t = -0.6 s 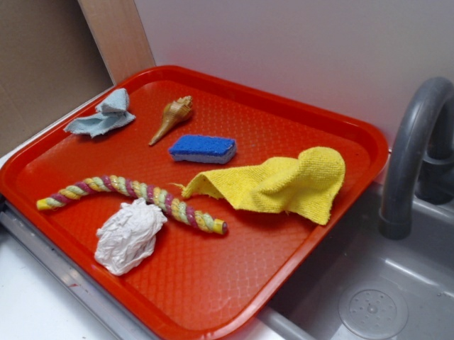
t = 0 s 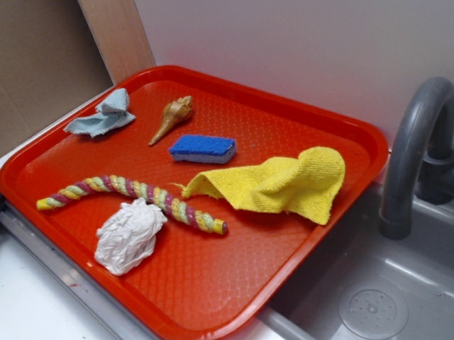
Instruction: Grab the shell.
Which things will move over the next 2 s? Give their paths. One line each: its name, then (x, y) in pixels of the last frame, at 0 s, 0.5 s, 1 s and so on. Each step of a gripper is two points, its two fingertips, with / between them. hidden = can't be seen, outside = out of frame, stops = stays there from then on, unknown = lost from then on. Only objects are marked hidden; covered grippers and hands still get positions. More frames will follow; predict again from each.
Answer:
robot's right gripper: outside (47, 29)/(77, 36) (140, 72)/(165, 80) (170, 108)/(192, 121) (176, 118)/(196, 130)

